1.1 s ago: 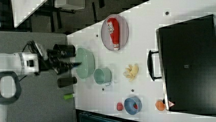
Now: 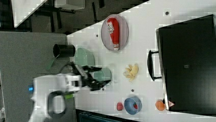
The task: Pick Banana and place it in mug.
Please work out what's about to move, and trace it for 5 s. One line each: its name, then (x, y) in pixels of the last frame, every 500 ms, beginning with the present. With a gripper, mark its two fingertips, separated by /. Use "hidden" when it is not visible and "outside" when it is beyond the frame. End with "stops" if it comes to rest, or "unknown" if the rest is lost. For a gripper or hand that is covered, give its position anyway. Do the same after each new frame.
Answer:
yellow peeled toy banana: (131, 72) (131, 72) (131, 72) (131, 71) (119, 68) (101, 64) (84, 81) (72, 84) (82, 82) (95, 78) (100, 76)
black two-finger gripper: (102, 68)/(111, 80) (116, 66)/(125, 77) (126, 66)/(133, 75) (128, 70)/(133, 74) (117, 68)/(122, 70) (100, 65)/(105, 66) (80, 82)/(87, 85) (69, 84)/(75, 87) (79, 82)/(84, 85) (91, 79)/(95, 83) (91, 74)/(96, 85)

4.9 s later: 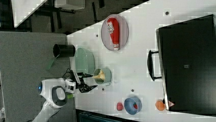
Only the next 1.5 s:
black two-finger gripper: (93, 75)/(98, 86) (85, 73)/(91, 85) (77, 72)/(85, 86) (69, 71)/(78, 88)

